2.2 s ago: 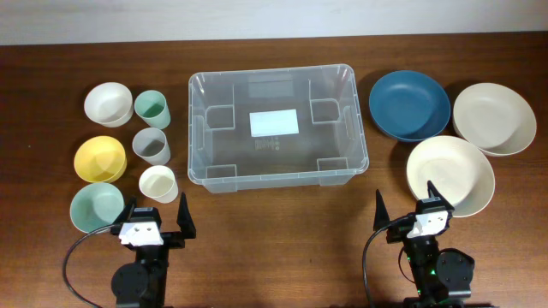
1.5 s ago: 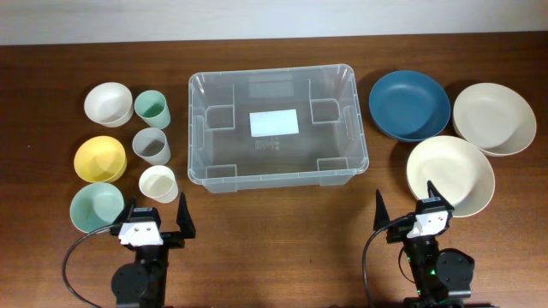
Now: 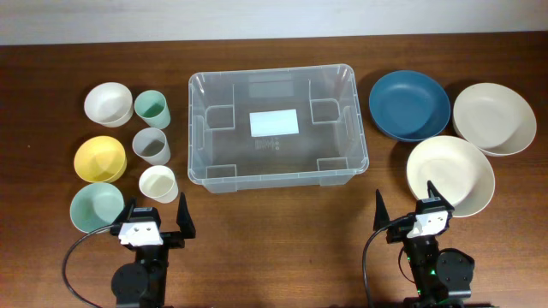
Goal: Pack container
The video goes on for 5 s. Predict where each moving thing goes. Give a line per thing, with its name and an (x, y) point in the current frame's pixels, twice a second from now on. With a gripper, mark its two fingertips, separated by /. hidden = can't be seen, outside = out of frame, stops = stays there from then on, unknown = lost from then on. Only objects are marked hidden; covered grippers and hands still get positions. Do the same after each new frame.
robot's right gripper: (378, 191)/(423, 183) (392, 186)/(440, 180) (431, 175)/(489, 179) (507, 175)/(540, 224) (501, 180)/(524, 225) (478, 179)/(499, 218) (465, 188)/(487, 224) (463, 189)/(484, 225) (461, 200)/(474, 223) (465, 208)/(468, 213) (465, 210)/(465, 210)

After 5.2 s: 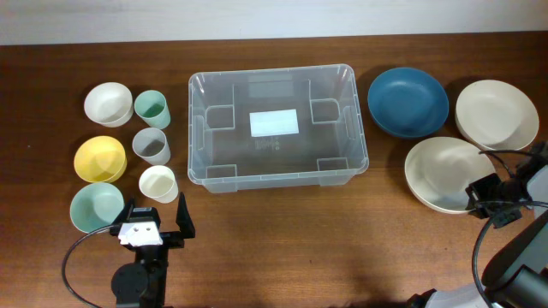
large cream bowl: (450, 175) (476, 138) (404, 74) (337, 77) (279, 98) (248, 116) (248, 120) (248, 125) (248, 128) (247, 131) (247, 133)
robot's right gripper: (468, 210)/(468, 210) (494, 179)/(494, 179) (442, 101)/(442, 101) (325, 98)/(325, 98) (295, 117)/(295, 117) (283, 132)/(283, 132) (282, 136)/(282, 136) (283, 140)/(284, 140) (282, 141)/(283, 142) (275, 143)/(281, 146) (264, 141)/(289, 151)

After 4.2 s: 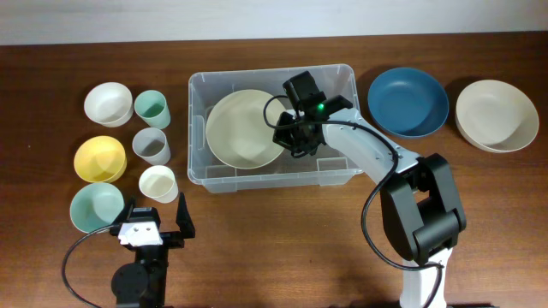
large blue bowl: (408, 103) (408, 103) (408, 103) (408, 103) (408, 103) (408, 103) (403, 103) (398, 103) (404, 82) (398, 42) (293, 64)
robot's right gripper: (280, 143)/(281, 143) (267, 140)/(285, 149) (266, 128)/(296, 137) (414, 42)/(448, 72) (421, 87)/(446, 118) (408, 114)/(429, 144) (405, 121)/(423, 148) (411, 132)/(415, 138) (412, 126)/(412, 126) (438, 63)/(438, 63) (313, 89)/(313, 89)

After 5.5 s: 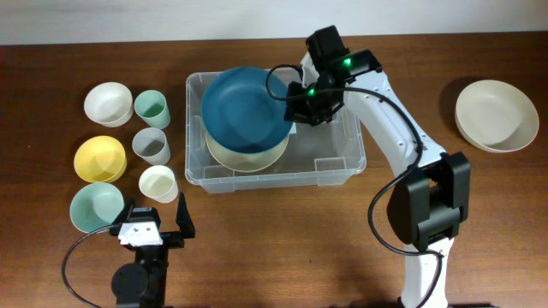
large blue bowl: (247, 110) (248, 115) (251, 129) (247, 133) stops
robot's right gripper: (286, 118)/(286, 118) (286, 124)/(286, 124) (285, 130)/(289, 131) (278, 129)/(287, 132) (385, 42)/(429, 61) (524, 104)/outside (495, 125)/(514, 160) (487, 135)/(504, 169) (486, 141)/(499, 167) (489, 150)/(494, 159) (492, 152)/(493, 155)

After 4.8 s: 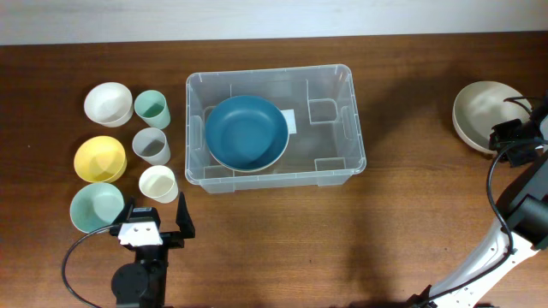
large beige bowl: (492, 118) (482, 116) (468, 66) (358, 58) (265, 90) (249, 110) (248, 117) (247, 125) (246, 130) stops
robot's right gripper: (491, 152)/(493, 157) (491, 152)/(492, 152) (488, 106)/(488, 106) (393, 54)/(393, 54) (298, 99)/(298, 99) (286, 113)/(286, 113) (284, 119)/(284, 119) (279, 120)/(281, 120) (261, 120)/(295, 127) (269, 112)/(306, 115) (377, 25)/(421, 39)

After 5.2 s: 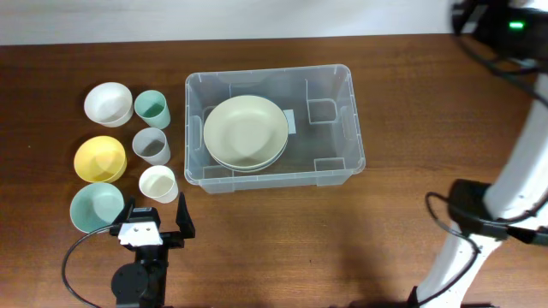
robot's left gripper: (134, 198)/(180, 194) (134, 198)/(180, 194) (134, 198)/(180, 194) (134, 198)/(180, 194) (136, 197)/(182, 194) (121, 186)/(173, 184) (44, 104)/(113, 97) (0, 176)/(47, 135) (45, 223)/(71, 177) (77, 246)/(93, 202) (97, 247)/(109, 210)
robot's right gripper: (457, 14)/(501, 39) (507, 88)/(541, 122) (520, 106)/outside stops

